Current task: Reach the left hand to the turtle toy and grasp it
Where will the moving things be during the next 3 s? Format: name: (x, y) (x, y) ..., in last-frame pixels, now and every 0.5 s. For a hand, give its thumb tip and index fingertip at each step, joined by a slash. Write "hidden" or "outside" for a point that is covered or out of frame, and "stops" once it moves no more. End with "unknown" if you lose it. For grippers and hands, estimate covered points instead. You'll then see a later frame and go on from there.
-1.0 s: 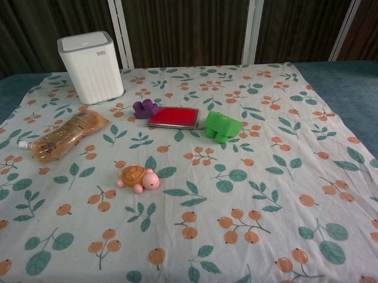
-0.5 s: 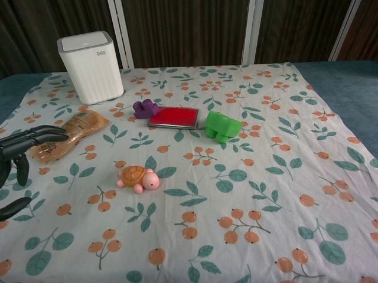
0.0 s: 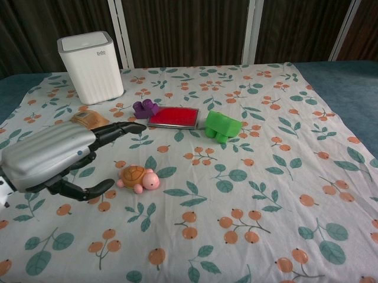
pink and orange turtle toy: (138, 179) (138, 179) (138, 177) (137, 173) (146, 175) (141, 181) (139, 176)
left robot hand: (114, 181)/(146, 127) (129, 183)/(154, 151) (136, 180)/(149, 169) (138, 174)/(147, 164) (136, 180)/(160, 157) (138, 183)/(144, 173) (137, 176)/(143, 169)

